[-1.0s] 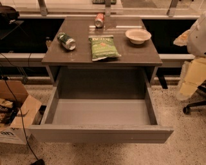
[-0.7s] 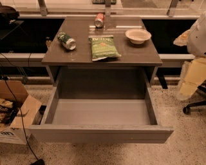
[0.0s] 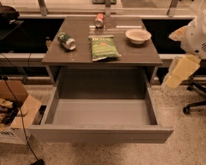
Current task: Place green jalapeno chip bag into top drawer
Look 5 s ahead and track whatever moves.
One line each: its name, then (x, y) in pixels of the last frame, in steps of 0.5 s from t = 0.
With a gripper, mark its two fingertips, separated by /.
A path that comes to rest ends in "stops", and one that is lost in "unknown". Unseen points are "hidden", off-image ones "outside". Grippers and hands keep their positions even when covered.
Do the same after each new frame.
robot gripper with yellow fingers: (164, 88)/(169, 37) (150, 81)/(159, 35) (138, 77)/(147, 38) (136, 77)/(147, 38) (125, 74)/(139, 39) (114, 71)/(130, 40) (108, 68)/(124, 41) (102, 66)/(117, 43) (98, 63)/(109, 46) (102, 57)/(106, 50) (105, 52)/(107, 49)

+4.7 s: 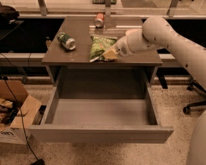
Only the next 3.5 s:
green jalapeno chip bag: (103, 48) (105, 49) (109, 54) (117, 64) (127, 83) (119, 103) (115, 109) (114, 110)
robot gripper with yellow fingers: (103, 55)/(105, 51) (106, 50)/(108, 48) (113, 52)/(115, 49) (123, 61)/(125, 58) (132, 77)/(134, 74) (124, 98)/(126, 95) (118, 104)/(120, 102) (116, 106)/(118, 104)

